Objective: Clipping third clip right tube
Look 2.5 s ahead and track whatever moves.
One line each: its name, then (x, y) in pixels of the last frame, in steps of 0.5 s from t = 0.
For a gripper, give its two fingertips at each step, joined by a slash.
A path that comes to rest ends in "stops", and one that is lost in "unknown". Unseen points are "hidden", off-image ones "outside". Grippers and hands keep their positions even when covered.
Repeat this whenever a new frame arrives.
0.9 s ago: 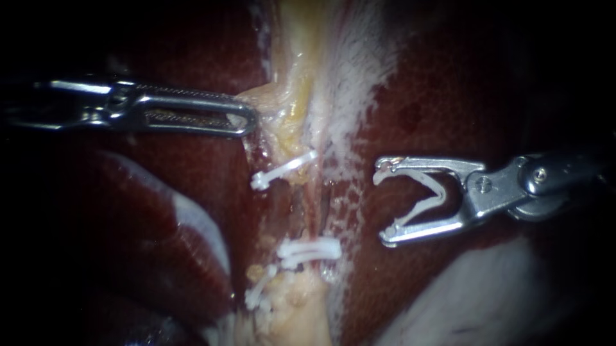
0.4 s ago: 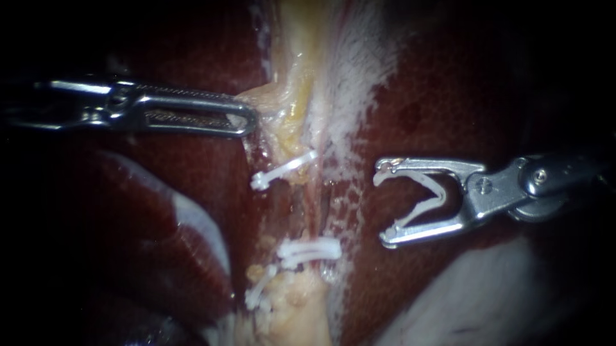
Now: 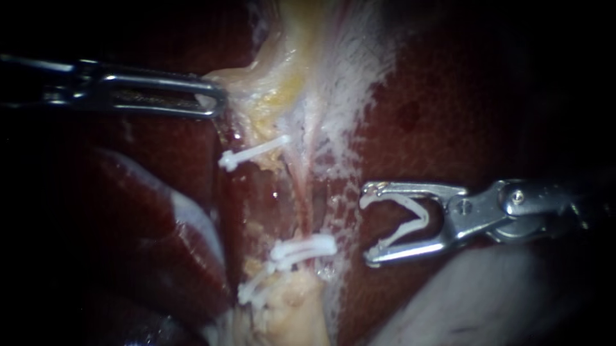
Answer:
white V-shaped surgical clip: (398, 221) (370, 217) (341, 218) (314, 219) (303, 223) (300, 223)
yellowish gallbladder tissue: (276, 77) (265, 85) stops
white closed surgical clip: (253, 154) (243, 162) (245, 164) (247, 165) stops
left gripper: (224, 102)/(218, 95) (206, 115)/(200, 108) (208, 119)/(202, 111) (210, 122)/(203, 114) stops
right gripper: (363, 189)/(368, 261) (336, 187)/(334, 256) (312, 189)/(306, 255) (287, 191)/(279, 256) (274, 195)/(268, 255) (271, 203)/(263, 240)

